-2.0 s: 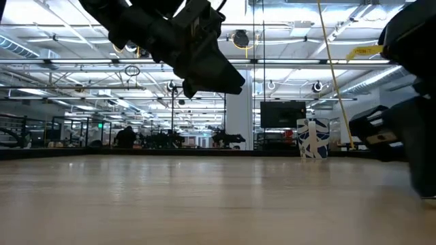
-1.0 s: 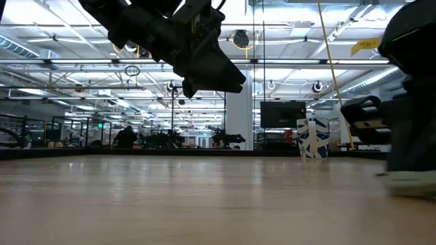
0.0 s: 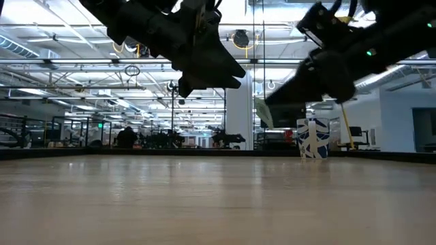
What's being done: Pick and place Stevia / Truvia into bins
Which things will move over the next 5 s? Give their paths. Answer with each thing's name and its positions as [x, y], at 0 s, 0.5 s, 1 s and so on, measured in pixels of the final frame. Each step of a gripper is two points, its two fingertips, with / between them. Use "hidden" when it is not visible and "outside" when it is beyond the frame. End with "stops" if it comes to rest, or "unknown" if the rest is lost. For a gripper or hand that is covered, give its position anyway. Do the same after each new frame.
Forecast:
white and green sweetener packet: [263, 112] [246, 99] [242, 99] [237, 98] [240, 100] hidden hidden hidden hidden hidden hidden
robot's left gripper: [238, 84]/[242, 74] [238, 89]/[242, 79] [237, 89]/[242, 80] [237, 90]/[241, 83] [238, 87]/[239, 87] [190, 109]/[190, 109] [43, 67]/[43, 67] outside outside outside [62, 34]/[60, 30]
robot's right gripper: [272, 100]/[272, 100] [258, 85]/[258, 85] [253, 86]/[253, 86] [250, 83]/[250, 83] [250, 83]/[250, 83] [252, 91]/[254, 90] [257, 105]/[259, 103] [259, 110]/[261, 108] [258, 112]/[260, 110] [245, 79]/[247, 77] [299, 26]/[300, 27]

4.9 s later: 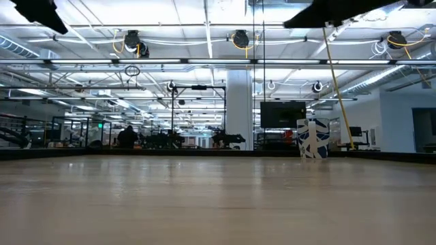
robot's left gripper: [66, 33]/[63, 28] [74, 53]/[73, 48] [97, 14]/[94, 9] [89, 20]/[86, 15] [101, 24]/[98, 19] [108, 51]/[105, 47] [108, 64]/[106, 61] stops
robot's right gripper: [284, 23]/[285, 24] [331, 64]/[332, 67] [328, 39]/[326, 44] [336, 52]/[337, 56] [336, 48]/[336, 51] [336, 55]/[336, 58] [339, 70]/[337, 74] [339, 74]/[337, 76] stops

